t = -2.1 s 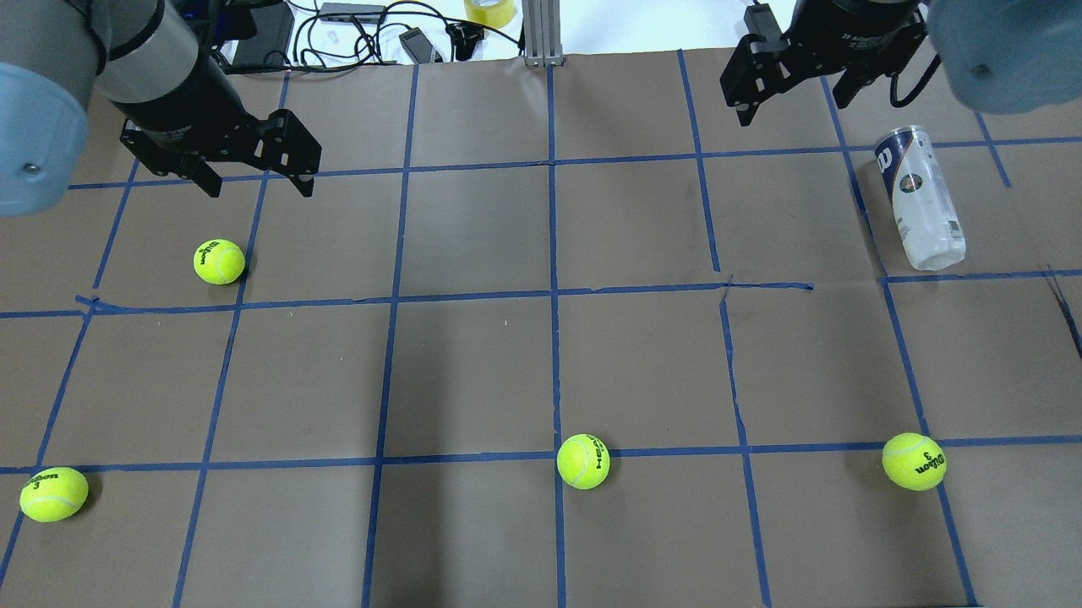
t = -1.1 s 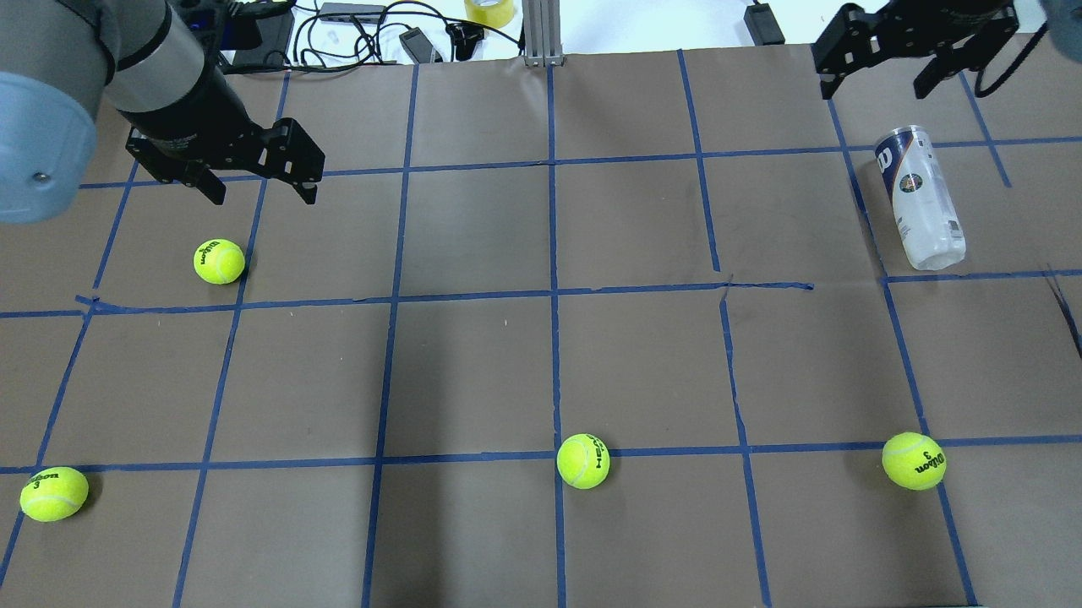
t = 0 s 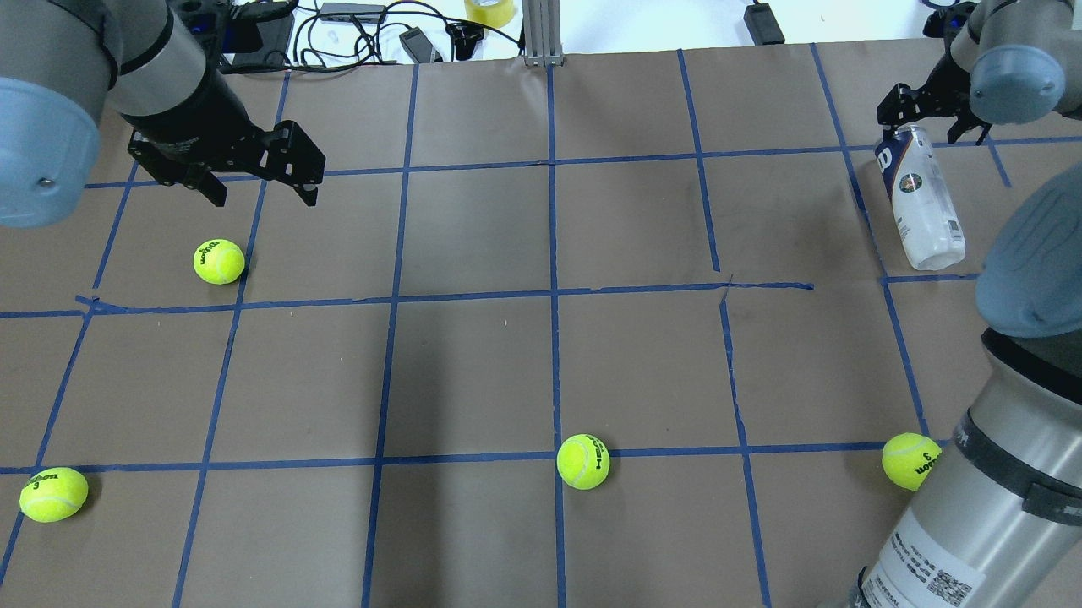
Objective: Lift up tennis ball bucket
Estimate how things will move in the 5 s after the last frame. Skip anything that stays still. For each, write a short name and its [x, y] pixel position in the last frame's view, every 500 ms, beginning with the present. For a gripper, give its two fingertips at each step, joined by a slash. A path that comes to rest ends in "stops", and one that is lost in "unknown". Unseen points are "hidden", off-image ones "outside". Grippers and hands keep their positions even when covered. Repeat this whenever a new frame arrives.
white and blue tennis ball can: [920, 198] [920, 198] [922, 194] [917, 177] [831, 163] [692, 173] [613, 199] [524, 268] [519, 277] stops
robot's left gripper: [227, 200]/[310, 199] [226, 200]/[310, 199] [226, 199]/[309, 198] [226, 195]/[310, 193] [220, 201]/[303, 199] [220, 208]/[301, 208] [179, 196]/[258, 187] [126, 206]/[199, 185] [130, 221]/[202, 200] [135, 223]/[206, 202] [148, 223]/[218, 201]
robot's right gripper: [889, 133]/[950, 135] [881, 153]/[939, 154] [877, 159]/[926, 155] [875, 132]/[918, 125] [773, 115]/[813, 97] [622, 161]/[644, 126] [530, 239]/[529, 199] [469, 293]/[467, 252] [465, 299]/[463, 253] [484, 256]/[486, 197] [594, 176]/[618, 116]

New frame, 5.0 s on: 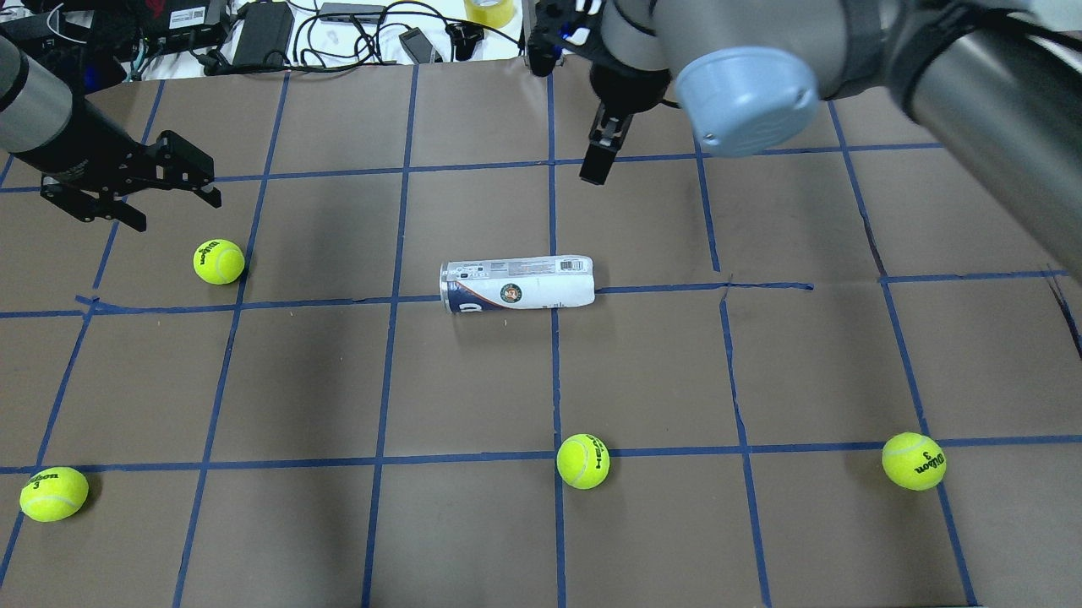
white and blue tennis ball can: [517, 284] [517, 284] [517, 284] [517, 284] [517, 284] [517, 284] [517, 273] [479, 246] [379, 211] [369, 190] [414, 186]
robot's left gripper: [148, 224]/[217, 201] [231, 218]/[287, 188] [338, 233]/[385, 203] [409, 280]/[448, 247] [436, 299]/[476, 269] [454, 295]/[493, 265] [470, 288]/[501, 264] [437, 213]/[448, 206] [366, 155]/[370, 154] [358, 141]/[362, 140] [420, 135]/[424, 134]
robot's right gripper: [591, 177]/[615, 117] [718, 146]/[765, 95] [759, 131]/[838, 94] [766, 142]/[861, 124] [766, 143]/[863, 130] stops

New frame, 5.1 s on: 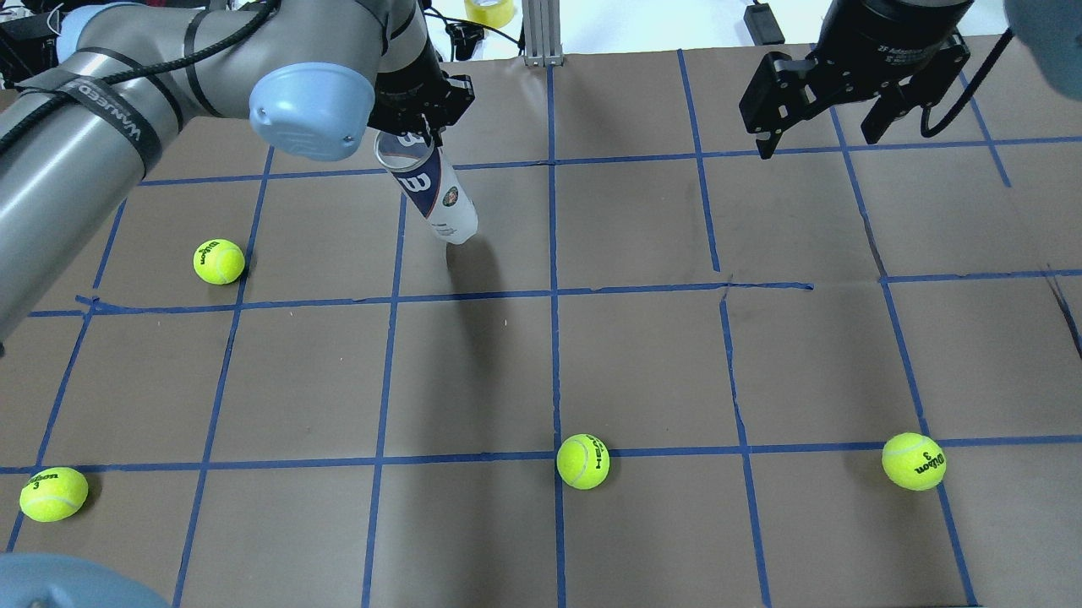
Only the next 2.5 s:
white and blue tennis ball can: [428, 186] [445, 191] stops
robot's left gripper: [432, 141]/[436, 141] [452, 152]/[456, 152] [449, 152]/[479, 148] [377, 105]/[457, 92] [222, 117]/[311, 107] [191, 171]/[278, 161]

